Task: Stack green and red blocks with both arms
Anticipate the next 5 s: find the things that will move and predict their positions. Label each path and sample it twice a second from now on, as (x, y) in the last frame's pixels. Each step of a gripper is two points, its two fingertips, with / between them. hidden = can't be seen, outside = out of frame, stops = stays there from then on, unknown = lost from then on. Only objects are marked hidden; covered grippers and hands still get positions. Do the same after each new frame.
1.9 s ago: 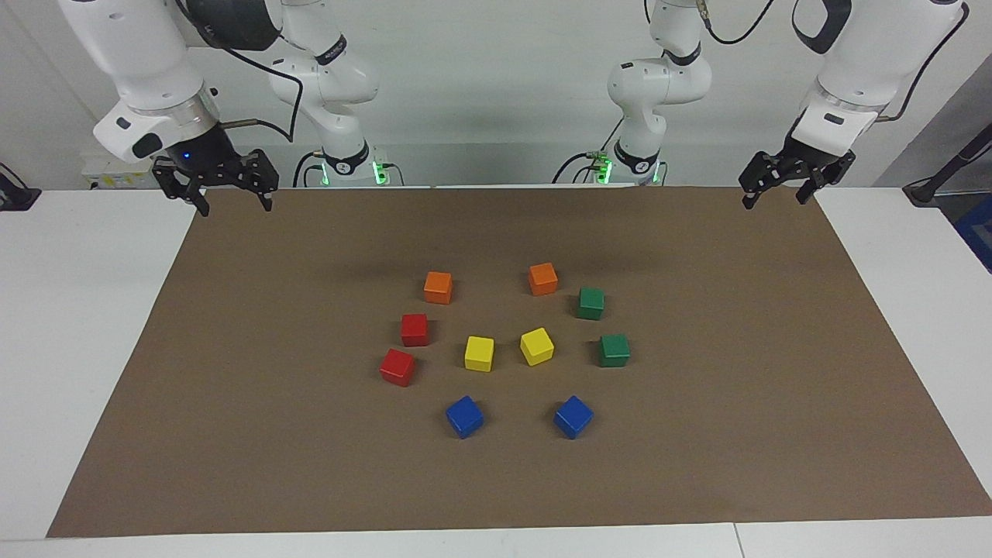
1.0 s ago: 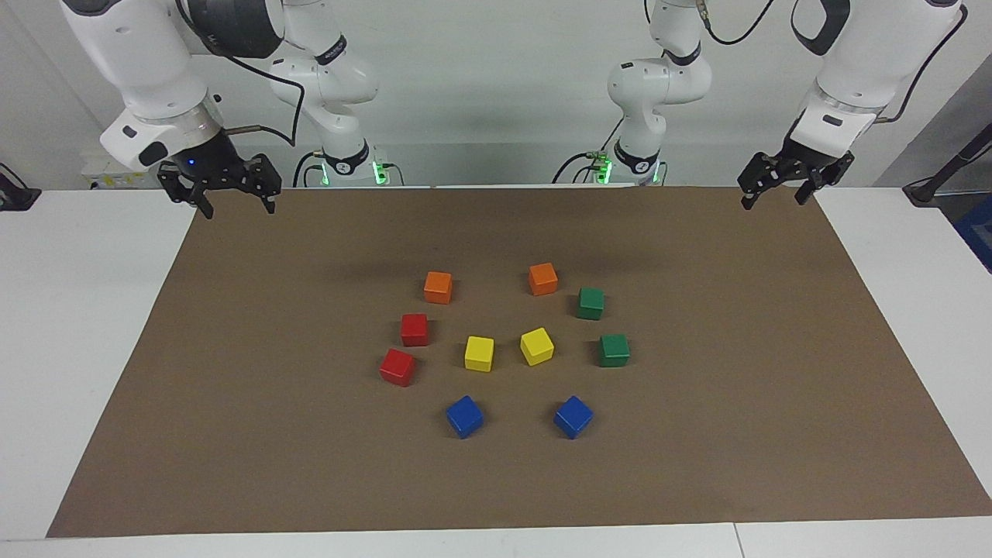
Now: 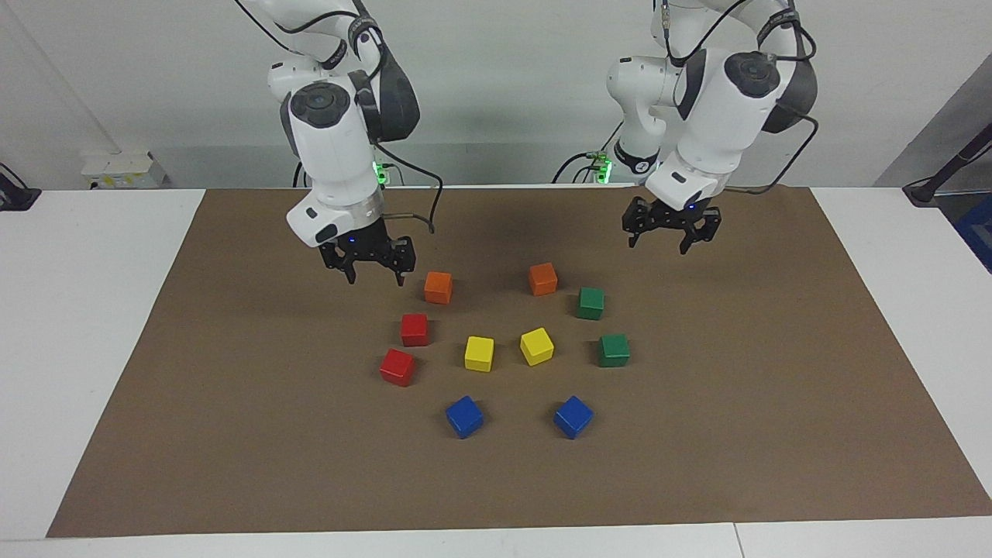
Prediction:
red block: (414, 329) (414, 329) (414, 329) (414, 329) (414, 329) (414, 330) (392, 318) (321, 328) (291, 337) stops
green block: (591, 304) (591, 304) (591, 304) (591, 304) (591, 304) (591, 304) (588, 304) (610, 299) (694, 268) (765, 257) (770, 272)
robot's left gripper: (635, 245)/(682, 250) (595, 269)/(638, 276) (584, 282)/(626, 290) (580, 294)/(621, 303) (572, 301)/(611, 310) (570, 302)/(609, 311) (575, 305)/(597, 311) (592, 303)/(615, 307) (675, 267)/(701, 269) (758, 256)/(783, 257) (754, 274)/(776, 274)
robot's right gripper: (354, 280)/(399, 283) (375, 312)/(417, 313) (385, 316)/(426, 316) (388, 318)/(426, 319) (393, 321)/(431, 322) (395, 329)/(432, 330) (388, 319)/(413, 320) (299, 329)/(328, 326) (275, 337)/(302, 336) stops

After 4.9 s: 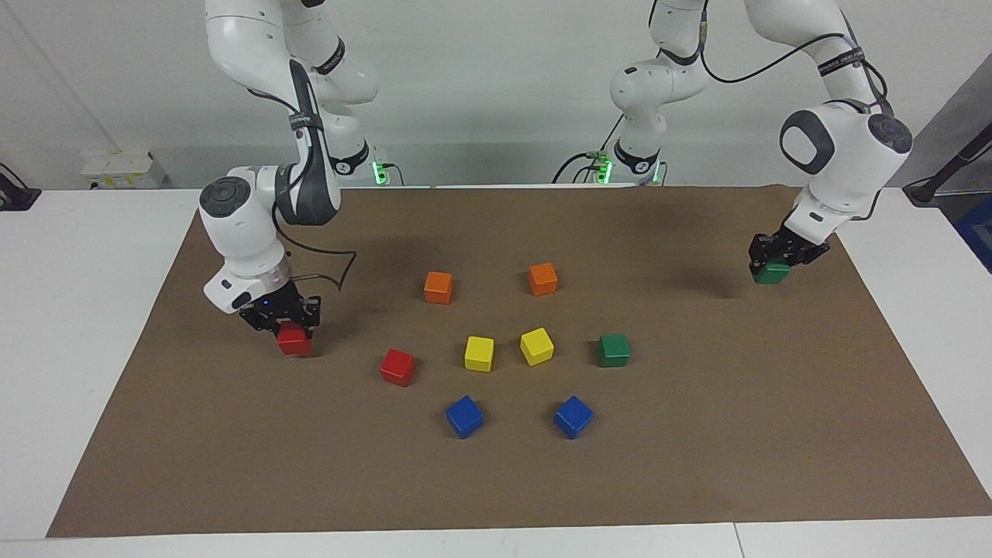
green block: (772, 270) (763, 279) (758, 285) stops
robot's left gripper: (757, 272)/(780, 272) (748, 283)/(770, 283) (747, 289)/(768, 288) (744, 290)/(765, 290) (744, 291)/(767, 290) (758, 282)/(798, 283) (679, 295)/(724, 294) (627, 314)/(672, 317) (601, 346)/(644, 350) (604, 353)/(648, 356) (592, 352)/(635, 357)
robot's right gripper: (282, 339)/(308, 337) (282, 337)/(308, 336) (284, 343)/(310, 341) (285, 344)/(310, 342) (286, 346)/(311, 344) (277, 345)/(317, 342) (264, 339)/(310, 336) (277, 321)/(331, 318) (342, 353)/(395, 351) (350, 366)/(395, 378) (372, 368)/(414, 382)

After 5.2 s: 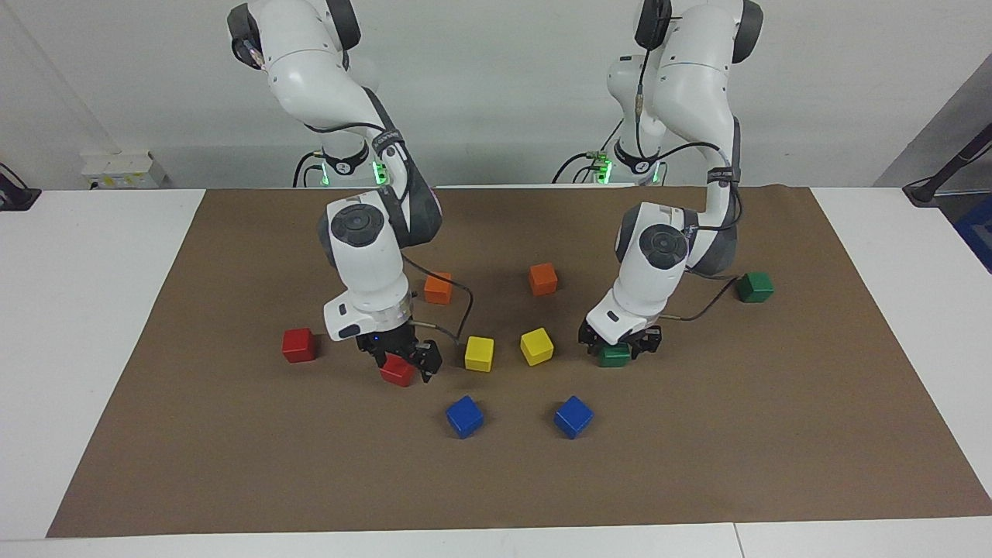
red block: (398, 367) (398, 367) (398, 367) (398, 367) (398, 367) (398, 367) (389, 352) (371, 319) (303, 312) (273, 322) (278, 325)
green block: (614, 350) (613, 350) (635, 342) (711, 302) (779, 262) (785, 260) (775, 266) (769, 270) stops
robot's left gripper: (591, 351)/(632, 356) (595, 352)/(621, 356) (602, 352)/(627, 354) (696, 295)/(723, 297) (769, 253)/(796, 257) (766, 262)/(791, 264) (760, 270)/(784, 272) (755, 273)/(778, 273) (752, 276)/(775, 275) stops
robot's right gripper: (384, 366)/(425, 380) (385, 365)/(426, 379) (380, 352)/(421, 366) (372, 352)/(414, 364) (372, 356)/(413, 368) (376, 362)/(416, 374) (379, 365)/(413, 374) (364, 331)/(391, 335) (294, 303)/(325, 300) (253, 326)/(283, 324) (268, 325)/(297, 322)

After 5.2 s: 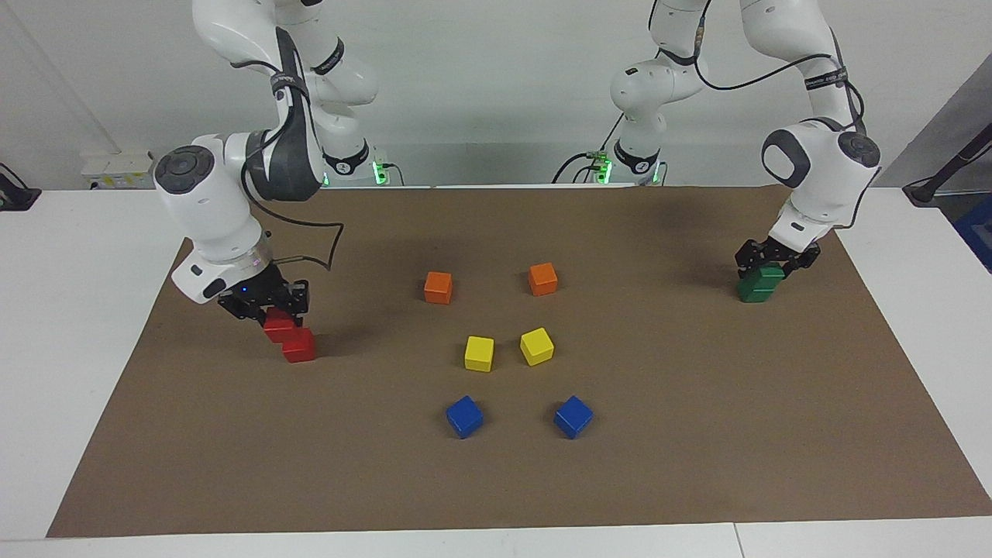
red block: (281, 325) (283, 336) (288, 342) (292, 342) (292, 339) stops
robot's left gripper: (744, 276)/(781, 277) (766, 270)/(808, 271) (800, 250)/(846, 248) (789, 225)/(835, 219) (771, 207)/(819, 203) (755, 196)/(804, 192) (764, 198)/(812, 194) (767, 201)/(816, 197) stops
robot's right gripper: (268, 326)/(297, 324) (269, 337)/(297, 334) (275, 346)/(303, 343) (280, 344)/(307, 341) (280, 342)/(307, 338) (277, 337)/(304, 334) (274, 337)/(301, 334) (275, 336)/(302, 333) (271, 336)/(305, 332) (262, 334)/(309, 329) (240, 298)/(295, 294)

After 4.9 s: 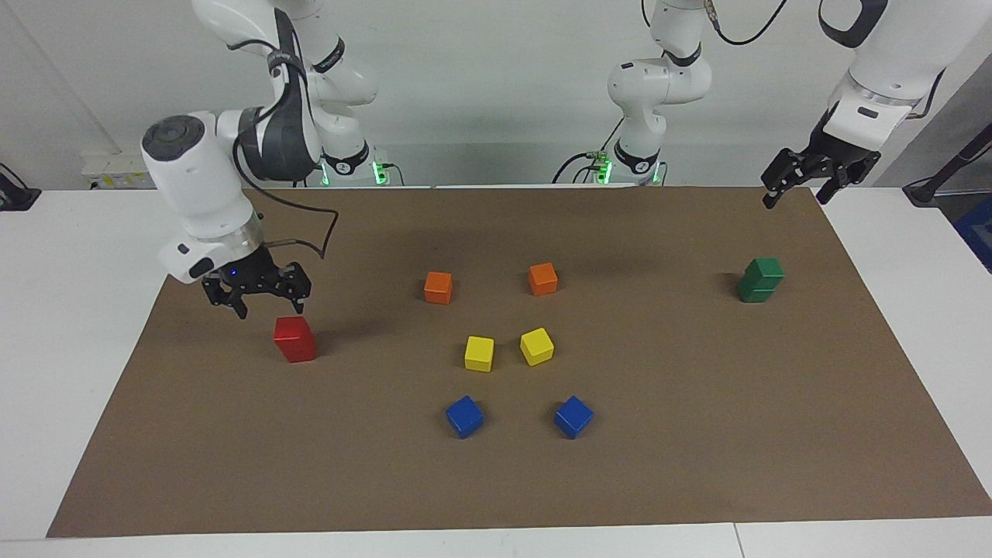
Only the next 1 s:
robot's right gripper: (246, 317)/(298, 312) (219, 229)/(279, 226) (200, 220)/(260, 219)

